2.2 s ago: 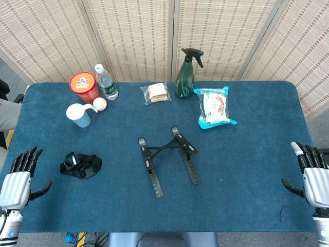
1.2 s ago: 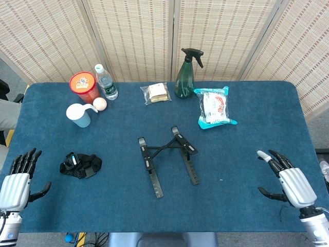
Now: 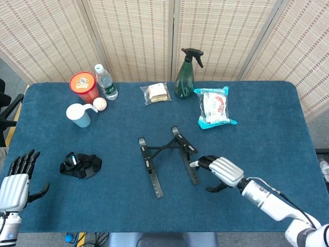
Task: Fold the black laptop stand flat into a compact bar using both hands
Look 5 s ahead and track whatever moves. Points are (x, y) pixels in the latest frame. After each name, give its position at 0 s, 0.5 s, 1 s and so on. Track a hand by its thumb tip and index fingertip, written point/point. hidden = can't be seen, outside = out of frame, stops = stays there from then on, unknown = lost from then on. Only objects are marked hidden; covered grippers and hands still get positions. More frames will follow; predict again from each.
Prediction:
black folding laptop stand: (168, 157) (167, 156) (165, 153) (164, 150) stops
right robot hand: (206, 189)/(191, 165) (193, 175)/(178, 148) (183, 161)/(170, 130) (179, 151)/(167, 120) (184, 154)/(172, 123) (193, 162)/(181, 131) (188, 160)/(179, 131) (186, 159)/(177, 130) (185, 158)/(177, 130) (184, 157)/(177, 129) (182, 160)/(173, 130)

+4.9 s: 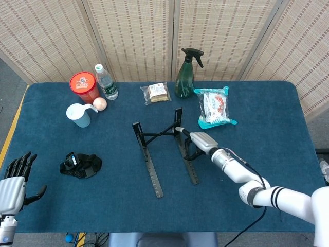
left robot hand: (46, 186)/(36, 155) (47, 185)/(38, 154) (45, 187)/(35, 155) (42, 188)/(31, 157) (41, 188)/(30, 157) (40, 189)/(29, 157) (42, 187)/(31, 156) (45, 186)/(35, 155) (45, 187)/(35, 156) (45, 188)/(35, 156) (45, 183)/(38, 151)
right robot hand: (184, 157)/(176, 129) (174, 171)/(160, 136) (150, 186)/(130, 149) (141, 183)/(123, 149) (138, 175)/(124, 143) (137, 170)/(125, 137) (149, 164)/(134, 124) (177, 138)/(170, 94) (182, 128)/(182, 89) (175, 133)/(173, 99) (187, 149)/(177, 117)

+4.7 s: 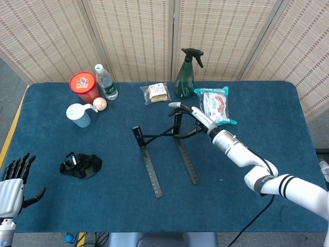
black folding laptop stand: (164, 151) (166, 158) (167, 161) (167, 161) (167, 161) (167, 161) (167, 161) (164, 160) (162, 160) (160, 160) (159, 160)
left robot hand: (45, 188)/(35, 156) (46, 180)/(39, 148) (69, 167)/(69, 139) (101, 161)/(110, 134) (119, 160)/(131, 132) (126, 159)/(137, 132) (128, 159)/(139, 133) (131, 160)/(140, 134) (134, 160)/(143, 134) (136, 160)/(144, 133) (137, 160)/(145, 133)
right robot hand: (174, 136)/(169, 105) (195, 158)/(182, 124) (208, 170)/(188, 137) (207, 176)/(184, 149) (206, 176)/(181, 156) (202, 177)/(180, 159) (194, 180)/(174, 163) (189, 182)/(168, 164) (185, 181)/(164, 163) (183, 180)/(160, 162) (180, 180)/(155, 163)

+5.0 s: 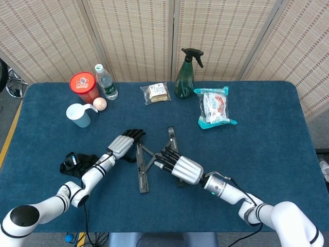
left robot hand: (137, 160)/(145, 133) (139, 160)/(149, 134) (142, 161)/(152, 135) (134, 158)/(143, 131) (120, 153)/(126, 124) (112, 150)/(116, 121) (110, 149)/(113, 120) stops
right robot hand: (180, 180)/(155, 163) (174, 180)/(148, 164) (170, 180)/(143, 165) (168, 180)/(142, 168) (169, 179)/(142, 172) (170, 179)/(140, 176) (169, 178)/(140, 179) (169, 178)/(139, 179) (168, 178)/(137, 178) (166, 177)/(136, 177) (163, 177)/(139, 177)

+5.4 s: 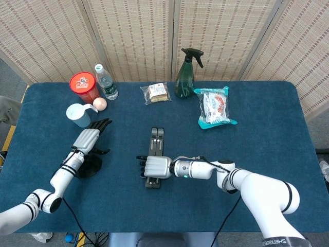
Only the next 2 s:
left robot hand: (110, 150)/(112, 121) (109, 149)/(112, 119) (84, 151)/(85, 119) (52, 168)/(43, 136) (46, 181)/(36, 148)
right robot hand: (160, 176)/(141, 175) (160, 172)/(134, 163) (205, 157)/(186, 131) (260, 168)/(254, 134) (278, 178)/(279, 143)

